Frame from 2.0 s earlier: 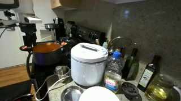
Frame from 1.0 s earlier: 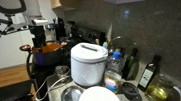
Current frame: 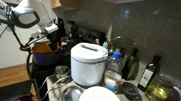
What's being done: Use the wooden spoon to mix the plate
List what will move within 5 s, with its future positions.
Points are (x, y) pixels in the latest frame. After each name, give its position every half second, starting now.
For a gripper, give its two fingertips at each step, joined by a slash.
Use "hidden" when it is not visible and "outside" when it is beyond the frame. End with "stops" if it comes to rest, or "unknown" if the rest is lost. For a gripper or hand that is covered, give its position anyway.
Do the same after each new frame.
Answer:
wooden spoon: (51, 53) (51, 52) (50, 48) (52, 41) (56, 32) (59, 26) (60, 25) (71, 27) (88, 31) (114, 46) (118, 67)
gripper: (59, 53)/(61, 47) (61, 50)/(62, 48) (63, 45)/(63, 44) (65, 36)/(65, 36) (68, 25)/(69, 24) (67, 8)/(69, 8) (67, 9)/(69, 9) (75, 0)/(78, 0) (103, 1)/(106, 1) (137, 29)/(139, 27) (136, 59)/(139, 57)

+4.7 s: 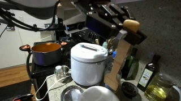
wooden spoon: (121, 56) (116, 77) (112, 87) (109, 96) (105, 97) (111, 92) (110, 88) (109, 89) (113, 87) (116, 86) (113, 87)
gripper: (139, 43)/(142, 41) (135, 70)/(138, 68) (128, 97)/(131, 94) (128, 98)/(131, 95) (121, 97)/(123, 94) (128, 88)/(130, 86) (124, 82)/(125, 81) (129, 83)/(131, 82) (132, 78)/(134, 77) (131, 80)/(133, 78) (129, 79)/(130, 78)

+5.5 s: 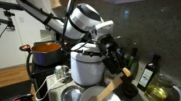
wooden spoon: (109, 89) (117, 87) (117, 86) (113, 74) (107, 59) (100, 49) (92, 50) (91, 50) (79, 44) (65, 34) (59, 33)
gripper: (128, 83)/(129, 83) (132, 80)/(133, 79) (133, 80)/(134, 79) (136, 66)/(138, 65) (131, 43)/(133, 43) (118, 37)/(119, 36) (112, 38)/(113, 38) (112, 39)/(113, 39) (99, 29)/(99, 29) (81, 22)/(81, 22) (76, 21)/(75, 20)

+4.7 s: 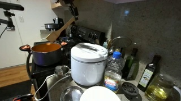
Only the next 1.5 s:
wooden spoon: (60, 31) (58, 35) (53, 39) (52, 46)
gripper: (78, 20)/(77, 20) (75, 24)/(75, 24) (70, 31)/(70, 30) (65, 34)/(65, 33)

